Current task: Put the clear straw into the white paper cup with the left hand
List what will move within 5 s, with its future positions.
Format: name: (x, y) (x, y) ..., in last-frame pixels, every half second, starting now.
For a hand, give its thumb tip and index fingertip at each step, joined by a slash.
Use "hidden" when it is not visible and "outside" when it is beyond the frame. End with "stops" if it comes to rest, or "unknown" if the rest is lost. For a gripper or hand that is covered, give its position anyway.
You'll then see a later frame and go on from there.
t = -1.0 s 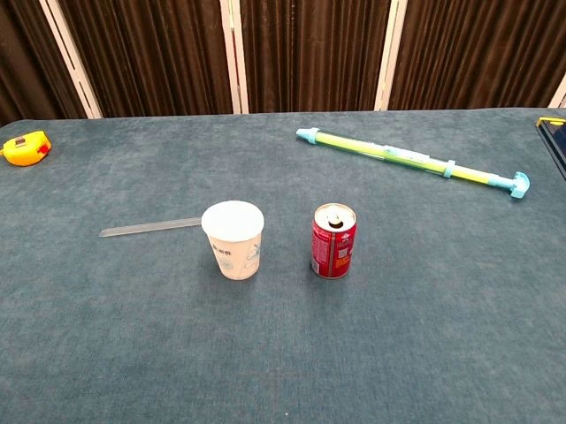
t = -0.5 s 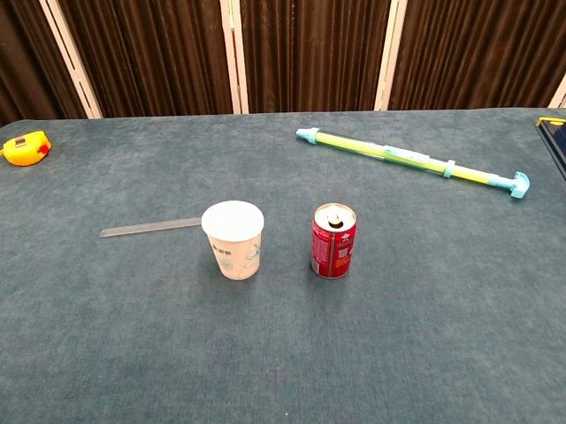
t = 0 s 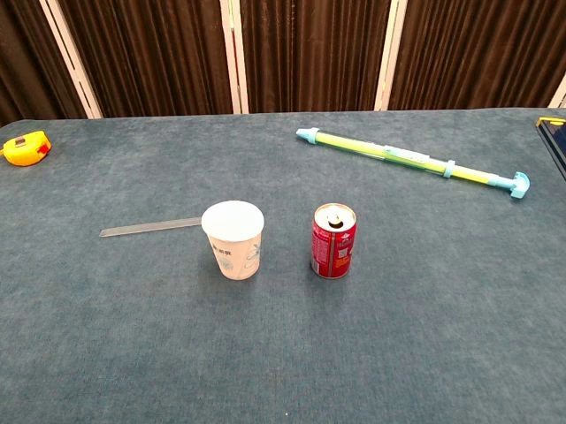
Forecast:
clear plastic straw: (161, 226) (161, 226) (161, 226) (161, 226) (161, 226) (161, 226) (161, 226) (160, 218) (161, 177) (180, 121) (210, 89)
left five-fingered robot hand: outside outside (112, 191)/(118, 166) (161, 207)/(165, 191) (170, 215)/(173, 202) (173, 224)/(176, 212) (175, 230)/(177, 219) (170, 223)/(172, 215) (168, 180)/(170, 171) (184, 121)/(188, 111) (213, 82)/(219, 74)

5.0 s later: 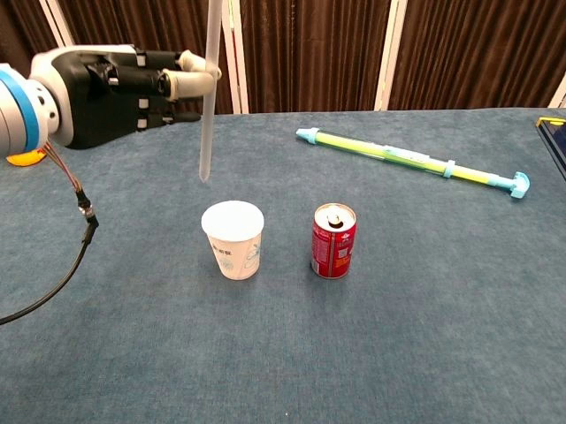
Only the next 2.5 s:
clear plastic straw: (210, 89) (220, 126) (239, 149) (252, 194) (253, 203) (253, 203)
left five-fingered robot hand: (213, 82)/(219, 74) (223, 125)/(228, 116) (241, 150)/(247, 140) (220, 155)/(233, 138) (142, 184)/(168, 134) (65, 214)/(104, 127)

